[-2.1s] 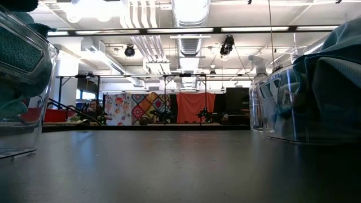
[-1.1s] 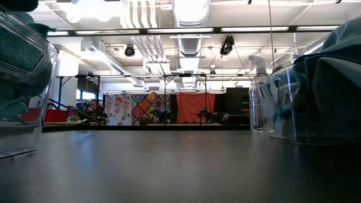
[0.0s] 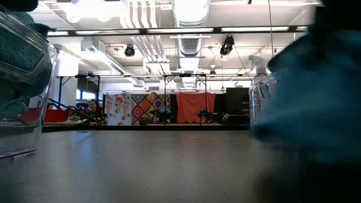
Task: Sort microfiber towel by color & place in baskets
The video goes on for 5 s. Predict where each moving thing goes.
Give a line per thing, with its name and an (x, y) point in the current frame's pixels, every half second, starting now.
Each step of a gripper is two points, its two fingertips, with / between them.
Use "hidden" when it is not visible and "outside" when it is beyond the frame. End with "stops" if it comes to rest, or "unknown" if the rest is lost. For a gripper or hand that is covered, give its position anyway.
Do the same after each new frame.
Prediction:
teal microfiber towel: (319, 96) (231, 61) (144, 27) (141, 24) (137, 28) (140, 28) (133, 25) (118, 23) (113, 23) (123, 26) (113, 52)

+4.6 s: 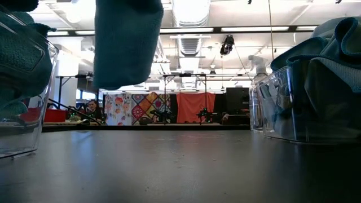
teal microfiber towel: (125, 27) (110, 59) (83, 39) (66, 19) (59, 8) (29, 24) (28, 24) (26, 20) (27, 23) stops

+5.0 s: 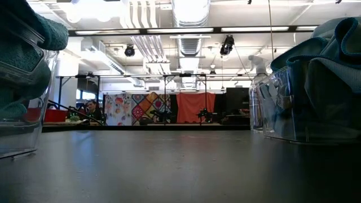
right gripper: outside outside outside outside outside outside outside outside outside (278, 11)/(289, 35) (288, 14)/(294, 35)

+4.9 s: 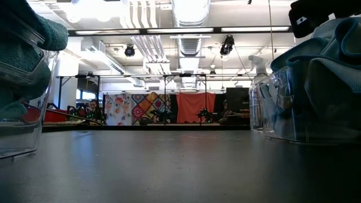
right gripper: (289, 14)/(297, 37) (281, 15)/(281, 28) (286, 18)/(283, 27) (301, 23)/(296, 32) (306, 26)/(305, 36) (309, 29)/(310, 39) (308, 31)/(309, 40) (295, 33)/(297, 39) (277, 34)/(276, 39) (284, 37)/(284, 43) (295, 43)/(295, 49)

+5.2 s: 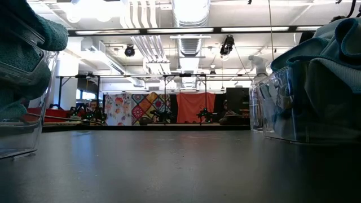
left gripper: outside outside outside outside outside outside (96, 68)/(91, 73) (96, 72)/(92, 77) (97, 79)/(94, 84) (98, 86)/(96, 91) (101, 81)/(97, 85)

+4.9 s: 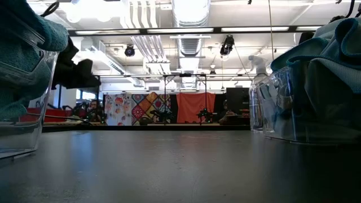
left gripper: (101, 82)/(97, 86) (101, 77)/(96, 81) (100, 83)/(97, 89) (96, 81)/(92, 86) (93, 70)/(88, 75) (92, 67)/(88, 73) stops

